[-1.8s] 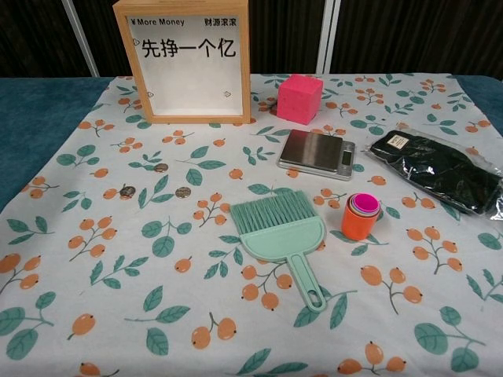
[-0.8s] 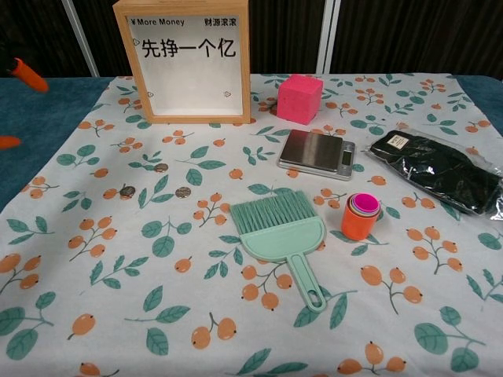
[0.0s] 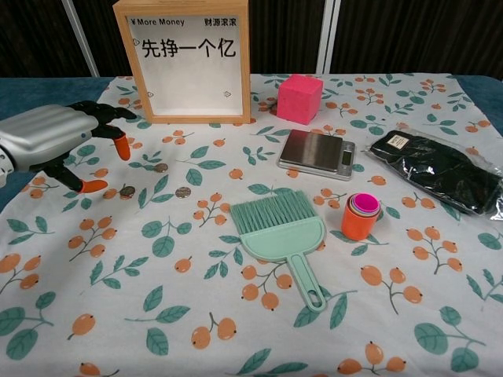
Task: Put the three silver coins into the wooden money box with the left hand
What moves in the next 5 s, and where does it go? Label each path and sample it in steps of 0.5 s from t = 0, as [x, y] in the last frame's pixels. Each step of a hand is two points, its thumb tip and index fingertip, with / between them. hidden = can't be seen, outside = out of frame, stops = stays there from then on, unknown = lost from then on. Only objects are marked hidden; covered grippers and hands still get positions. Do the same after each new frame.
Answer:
silver coin: [127, 192] [127, 192] [127, 192] [127, 192] [127, 192] [127, 192] [125, 192] [123, 192] [119, 190] [112, 165] [105, 88]
silver robot hand with orange fingertips: [105, 184]/[126, 158] [110, 194]/[127, 172] [110, 199]/[127, 180] [113, 201]/[129, 184] [118, 200]/[133, 185] [118, 201]/[133, 188] [119, 200]/[131, 189] [120, 199]/[129, 192] [117, 193]/[123, 194] [110, 166]/[116, 169] [101, 88]/[108, 90]

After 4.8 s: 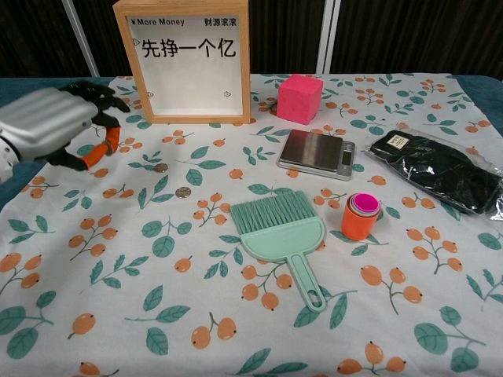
silver coin: [108, 146] [101, 0] hidden hidden hidden hidden hidden [182, 2] hidden [186, 111] [186, 111]
silver robot hand with orange fingertips: [105, 147]/[112, 150] [94, 0]/[102, 0] outside outside outside [181, 0]/[188, 0] [180, 0]/[187, 0] [182, 0]/[188, 0] [185, 1]/[191, 0] [185, 0]/[192, 0] outside

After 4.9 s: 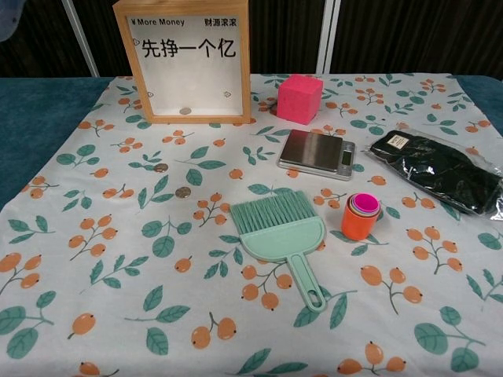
silver robot hand with orange fingertips: outside [91, 72]/[101, 51] [127, 158]/[140, 136] [142, 169]/[154, 151] [149, 168]/[159, 154] [150, 171]/[162, 157] [152, 175]/[164, 159] [155, 176]/[166, 163] [156, 176]/[165, 165] [156, 175]/[163, 167] [155, 173]/[160, 168]

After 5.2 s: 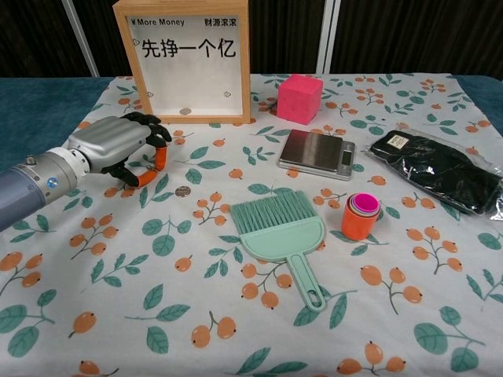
silver coin: [154, 168] [149, 161] [150, 109] [148, 4] hidden hidden [188, 1] [187, 1] [188, 2] hidden [206, 111]
silver robot hand with orange fingertips: [154, 173]/[159, 169] [151, 166]/[153, 163] [155, 116]/[157, 112] [156, 13]/[159, 9] outside outside [188, 0]/[193, 0] [187, 0]/[193, 0] [190, 0]/[194, 0] [188, 0]/[194, 0] [186, 0]/[194, 0]

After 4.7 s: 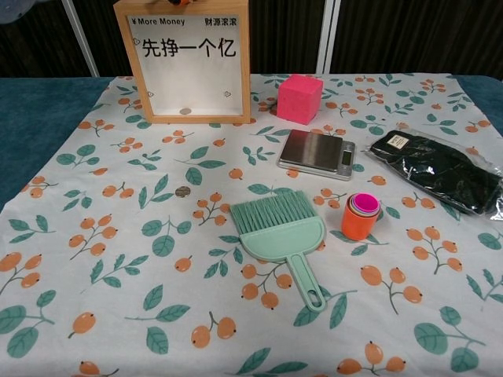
silver robot hand with orange fingertips: [187, 0]/[194, 0] [185, 0]/[193, 0] [142, 44]/[152, 29] [116, 98]/[128, 73] [155, 179]/[172, 161] [174, 188]/[189, 177] [176, 192]/[188, 184] [177, 193]/[189, 185] [178, 195]/[189, 188] stops

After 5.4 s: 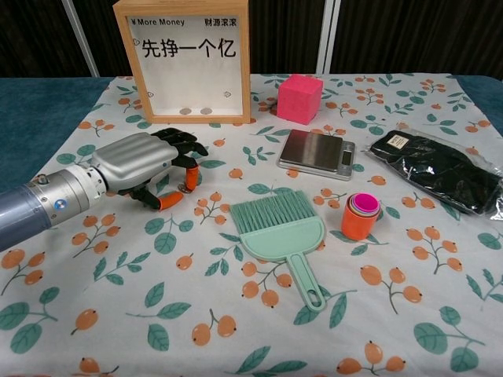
silver coin: [185, 188] [181, 188] [173, 183] [172, 117] [177, 10] hidden hidden [189, 1] stops
silver robot hand with orange fingertips: [182, 195]/[191, 188] [180, 194]/[187, 188] [174, 189]/[178, 185] [176, 124]/[179, 120] [186, 20]/[189, 16] outside outside [189, 0]/[195, 0] stops

